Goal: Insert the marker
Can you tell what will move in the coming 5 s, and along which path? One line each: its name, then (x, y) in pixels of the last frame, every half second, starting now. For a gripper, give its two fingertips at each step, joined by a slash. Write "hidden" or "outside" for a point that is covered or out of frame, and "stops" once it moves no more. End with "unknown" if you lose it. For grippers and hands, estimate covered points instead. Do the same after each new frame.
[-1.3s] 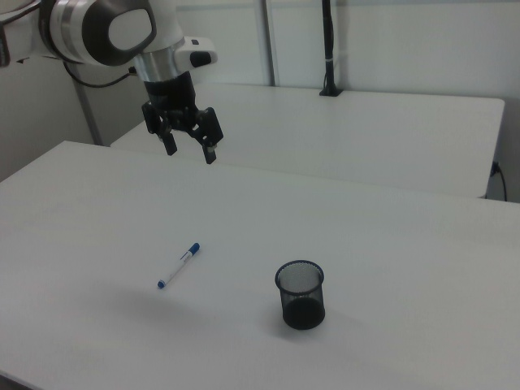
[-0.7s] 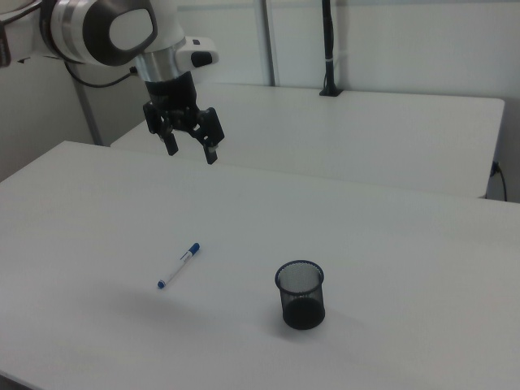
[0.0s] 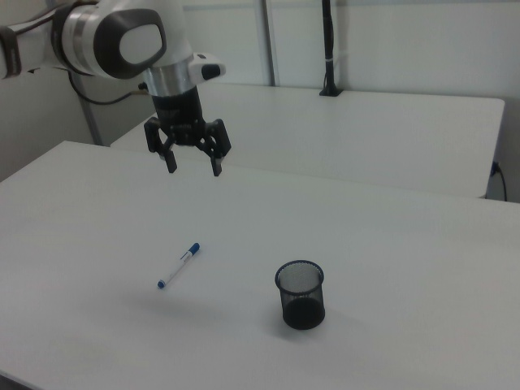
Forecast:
white marker with blue cap: (179, 266) (179, 266) (179, 266) (179, 265) (179, 265) (196, 239) (233, 220) (271, 222) (287, 243) (302, 264) (302, 272)
gripper: (218, 173)/(177, 170) (212, 202)/(175, 198) (203, 235)/(173, 229) (208, 251)/(185, 245) (201, 257)/(182, 252) (205, 239)/(200, 237) (248, 196)/(242, 195) (289, 202)/(283, 201) (312, 217)/(305, 216) (314, 236)/(308, 236) (329, 237)/(304, 232)

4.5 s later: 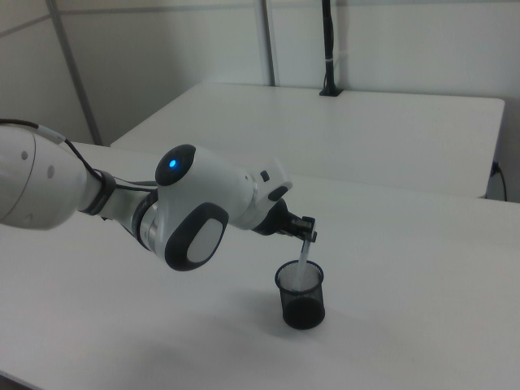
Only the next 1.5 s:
white marker with blue cap: (302, 263) (302, 272) (302, 281) (301, 286)
gripper: (314, 236)/(308, 235) (328, 237)/(305, 233) (314, 207)/(280, 194) (214, 171)/(181, 159)

